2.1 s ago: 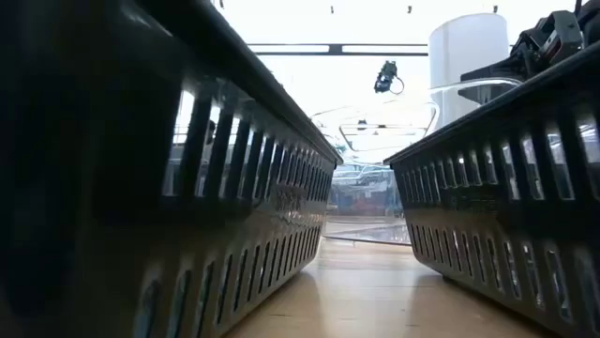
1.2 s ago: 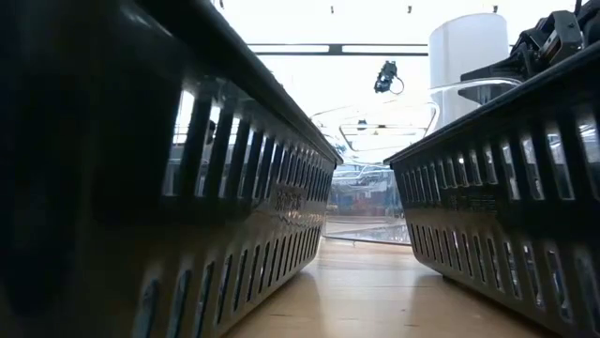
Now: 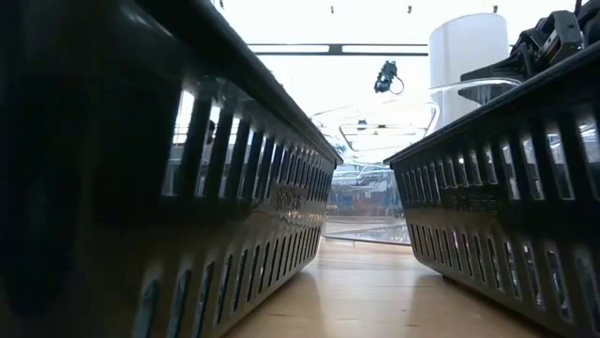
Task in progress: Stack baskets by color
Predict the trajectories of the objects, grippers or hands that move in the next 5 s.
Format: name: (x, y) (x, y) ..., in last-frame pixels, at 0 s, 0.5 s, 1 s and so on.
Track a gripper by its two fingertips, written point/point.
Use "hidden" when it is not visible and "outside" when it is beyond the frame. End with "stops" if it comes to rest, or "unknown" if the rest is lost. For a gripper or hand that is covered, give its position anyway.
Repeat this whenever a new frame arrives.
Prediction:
robot's right gripper: (459, 82)/(455, 92) (459, 82)/(455, 92) (459, 82)/(455, 92) (459, 69)/(455, 79) (468, 24)/(466, 33) (419, 66)/(419, 72) (401, 90)/(401, 96) (402, 101)/(401, 109) (396, 90)/(395, 98) (406, 97)/(404, 104) (429, 106)/(427, 113)

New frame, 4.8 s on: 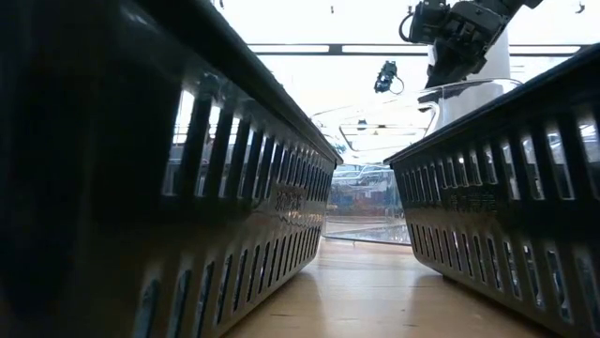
clear plastic bin: (415, 169) (415, 169) (415, 169) (415, 169) (415, 169) (404, 139) (393, 110) (382, 90) (369, 107) (357, 124) (359, 139)
black slotted basket: (511, 197) (511, 197) (511, 197) (511, 197) (511, 197) (516, 196) (522, 194) stops
robot's right gripper: (420, 105)/(418, 113) (438, 119)/(435, 123) (448, 139)/(446, 143) (454, 167)/(453, 172) (469, 200)/(469, 202) (463, 198)/(463, 198) (433, 137)/(433, 137) (390, 71)/(390, 71) (356, 88)/(356, 88) (363, 113)/(363, 113) (364, 128)/(364, 128)

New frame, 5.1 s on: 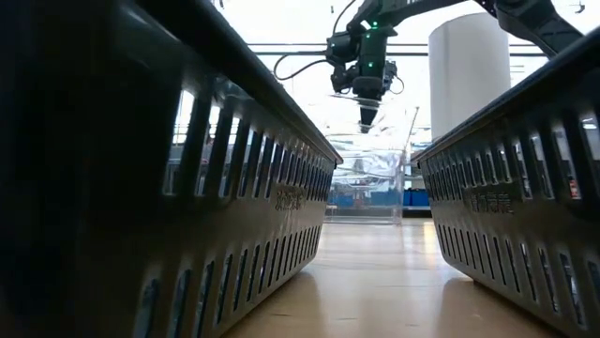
clear plastic bin: (360, 142) (367, 154) (373, 166) (372, 156) (370, 146) (370, 141) (375, 155) (379, 168) stops
clear plastic bin: (353, 186) (364, 186) (372, 186) (373, 186) (373, 186) (374, 186) (376, 186) stops
robot's right gripper: (364, 131)/(364, 131) (370, 143)/(370, 143) (369, 146)/(370, 146) (366, 139)/(366, 139) (371, 140)/(371, 140) (371, 149)/(371, 149) (371, 159)/(371, 160) (373, 139)/(375, 141) (379, 81)/(379, 89) (476, 78)/(473, 91) (596, 89)/(584, 105)

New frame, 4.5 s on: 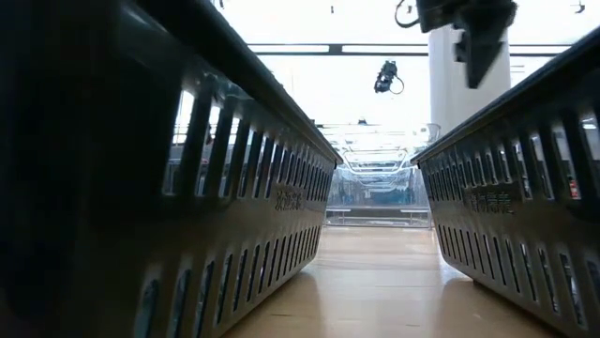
clear plastic bin: hidden hidden hidden hidden hidden hidden hidden (561, 52) (510, 52) (470, 54) (429, 58)
robot's right gripper: (476, 78)/(473, 91) (596, 89)/(584, 105) outside outside outside outside outside (555, 115)/(555, 115) (475, 89)/(475, 89) (409, 82)/(409, 82) (381, 101)/(381, 101)

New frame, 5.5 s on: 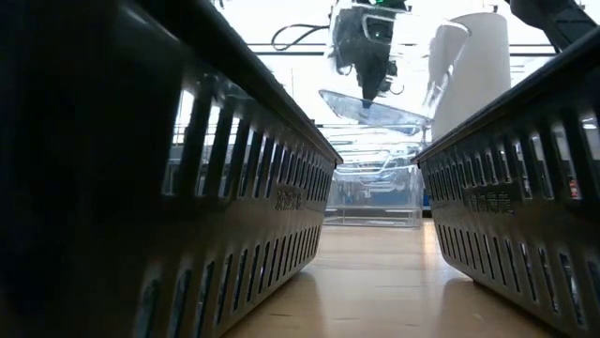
clear plastic bin: (367, 168) (366, 168) (368, 168) (372, 168) (377, 168) stops
clear plastic bin: (394, 68) (382, 66) (380, 96) (379, 116) (379, 136) (379, 149) stops
clear plastic bin: (367, 186) (366, 186) (368, 186) (372, 186) (377, 186) stops
robot's right gripper: (365, 107)/(365, 107) (363, 99)/(363, 99) (364, 123)/(364, 123) (365, 141)/(365, 141) (360, 142)/(360, 144) (360, 144)/(361, 146) (293, 123)/(294, 125) (282, 108)/(282, 112) (279, 126)/(277, 129) (270, 126)/(270, 127) (263, 120)/(264, 122)

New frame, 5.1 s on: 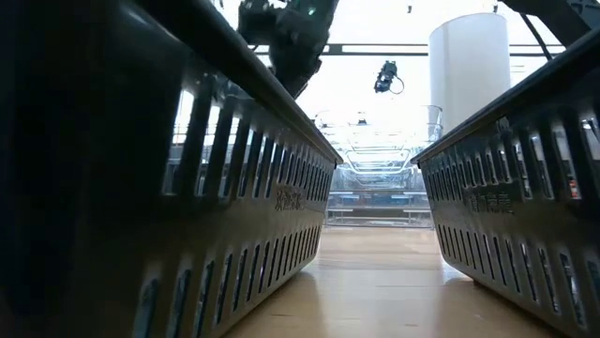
black slotted basket: (150, 174) (150, 174) (150, 174) (150, 174) (150, 174) (150, 174) (151, 178) (154, 188) (157, 199) (297, 114) (417, 39)
robot's right gripper: (273, 116)/(272, 119) (301, 68)/(295, 81) (240, 49)/(247, 67) (198, 59)/(237, 109) (177, 21)/(228, 81) (217, 100)/(253, 133) (224, 162)/(259, 189) (272, 210)/(290, 217) (267, 193)/(268, 194) (262, 91)/(262, 92) (396, 37)/(396, 38)

